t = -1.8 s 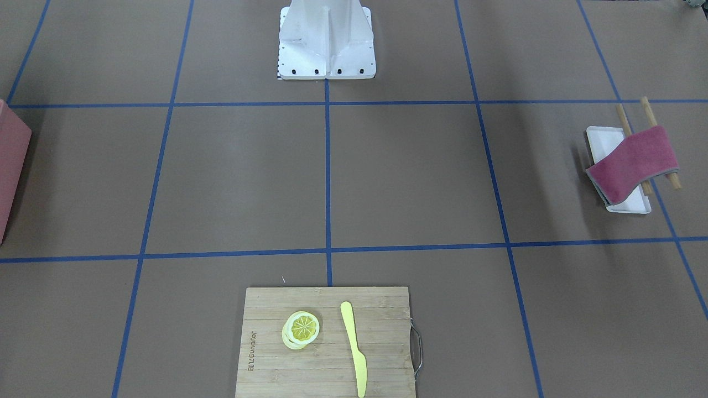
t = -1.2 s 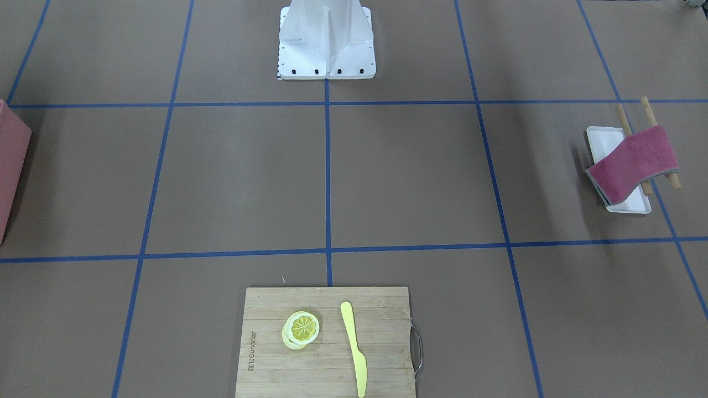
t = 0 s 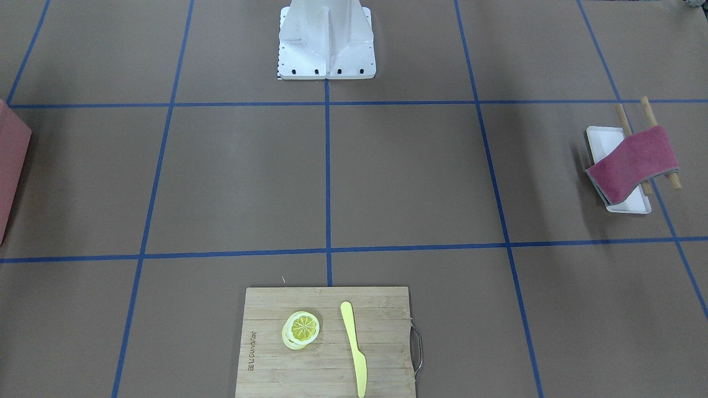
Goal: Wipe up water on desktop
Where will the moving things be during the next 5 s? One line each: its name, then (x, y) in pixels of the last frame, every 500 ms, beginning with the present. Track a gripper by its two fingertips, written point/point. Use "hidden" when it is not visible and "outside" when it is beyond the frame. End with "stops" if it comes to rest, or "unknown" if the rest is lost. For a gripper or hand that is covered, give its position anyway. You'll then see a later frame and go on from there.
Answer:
robot's left gripper: outside outside outside outside/(703, 161) outside/(686, 151) (704, 160)/(676, 153) (691, 161)/(668, 155) (684, 161)/(669, 157) (679, 161)/(672, 159) (678, 160)/(671, 158) (674, 159)/(668, 157)

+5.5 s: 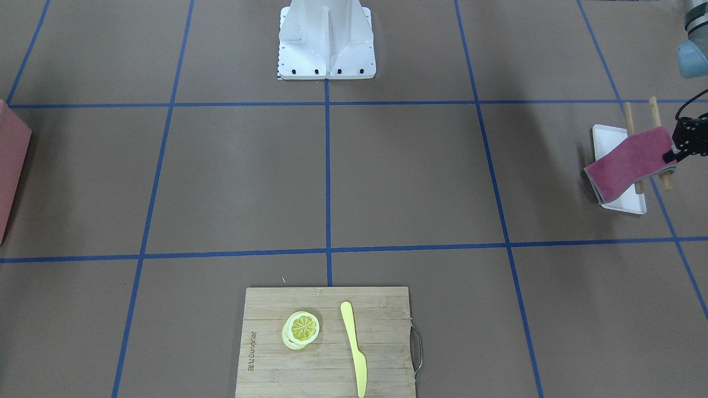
pink cloth: (629, 164) (637, 170) (645, 176) (654, 188) (652, 203) (605, 216) (526, 210) (448, 184) (369, 159) (343, 149) (337, 145)
robot's left gripper: (675, 159)/(670, 158) (678, 160)/(677, 159) (687, 163)/(686, 163) (705, 179)/(704, 179) (706, 194)/(705, 194) (648, 197)/(646, 197) (543, 213)/(542, 213) (442, 195)/(441, 195) (375, 154)/(374, 154) (339, 126)/(338, 126) (341, 132)/(340, 132)
robot's right gripper: outside outside outside outside outside (28, 168)/outside (114, 173)/(62, 199) (212, 166)/(166, 195) (275, 154)/(233, 183) (307, 149)/(269, 175) (320, 132)/(284, 161)

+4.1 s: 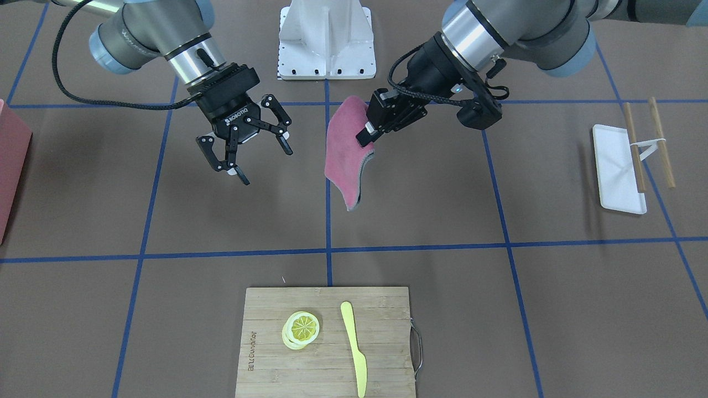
pink cloth: (347, 151) (341, 148) (335, 144) (328, 138) (325, 130) (325, 129) (326, 128) (326, 128) (325, 126) (315, 138) (292, 168)
robot's left gripper: (362, 142)/(361, 142) (338, 127)/(337, 126) (342, 134)/(341, 134) (337, 126)/(336, 126) (335, 117)/(333, 117) (336, 115)/(335, 114) (336, 116)/(335, 115) (336, 115)/(335, 114) (336, 114)/(335, 114) (343, 120)/(341, 120) (397, 149)/(374, 142)
robot's right gripper: (288, 155)/(248, 183) (313, 142)/(276, 170) (320, 131)/(285, 159) (325, 129)/(291, 156) (324, 133)/(294, 157) (318, 144)/(305, 154) (320, 141)/(303, 154) (318, 144)/(306, 153) (312, 148)/(312, 149) (312, 147)/(312, 148) (307, 152)/(306, 153)

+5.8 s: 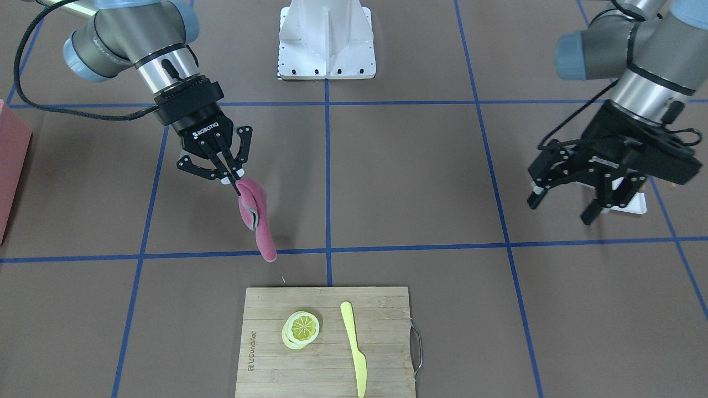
pink cloth: (256, 216) (188, 239) hidden hidden hidden hidden (172, 210) (250, 216) (267, 216) (250, 220) (207, 229)
robot's left gripper: (586, 220)/(535, 205) outside outside outside outside stops
robot's right gripper: (243, 193)/(242, 193) (169, 221)/(169, 222) (27, 213)/(26, 213) outside outside (37, 171)/(36, 171) (175, 187)/(174, 187) (281, 198)/(280, 198) (302, 204)/(301, 204) (215, 213)/(214, 213) (132, 223)/(132, 223)

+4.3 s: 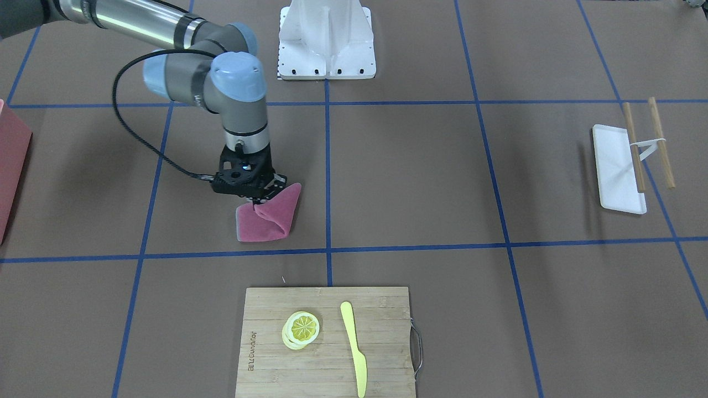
pink cloth: (269, 216) (226, 225) (184, 235) (226, 230) (290, 221) (288, 227) (245, 228) (191, 227) (137, 226) hidden hidden
robot's right gripper: (260, 208)/(259, 208) (157, 221)/(156, 220) (155, 223)/(154, 223) (269, 199)/(268, 199) (334, 198)/(333, 198) (302, 205)/(301, 205) (209, 207)/(208, 207) (121, 209)/(120, 209) (94, 196)/(93, 196) (51, 152)/(50, 152) outside

